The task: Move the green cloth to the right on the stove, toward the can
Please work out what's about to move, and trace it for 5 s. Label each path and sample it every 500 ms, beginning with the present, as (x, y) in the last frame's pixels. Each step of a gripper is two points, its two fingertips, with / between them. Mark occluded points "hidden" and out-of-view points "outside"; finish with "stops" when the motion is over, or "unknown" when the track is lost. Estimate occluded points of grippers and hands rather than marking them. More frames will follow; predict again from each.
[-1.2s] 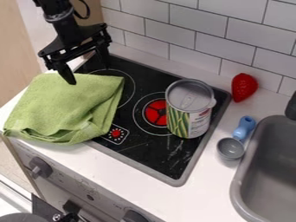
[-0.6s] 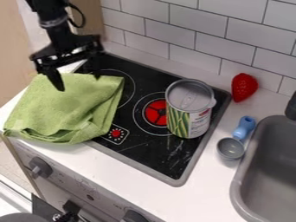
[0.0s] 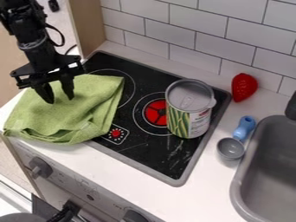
green cloth: (66, 108) (68, 109) (80, 117) (91, 126) (103, 134) (103, 135) (100, 132) (95, 125) (90, 118) stops
black robot gripper: (51, 103)/(71, 99) (62, 109)/(69, 108) (75, 116)/(81, 115) (88, 122)/(94, 122) (100, 129)/(107, 129) (94, 125)/(107, 126) (79, 111)/(107, 112) (70, 85)/(105, 79) (61, 70)/(98, 61) (56, 58)/(94, 47) (55, 49)/(93, 38)

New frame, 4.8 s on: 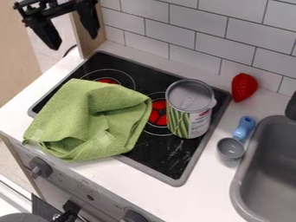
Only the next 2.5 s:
black robot gripper: (55, 49)/(94, 38) (57, 51)/(93, 40) (63, 59)/(96, 47) (66, 63)/(97, 50) stops

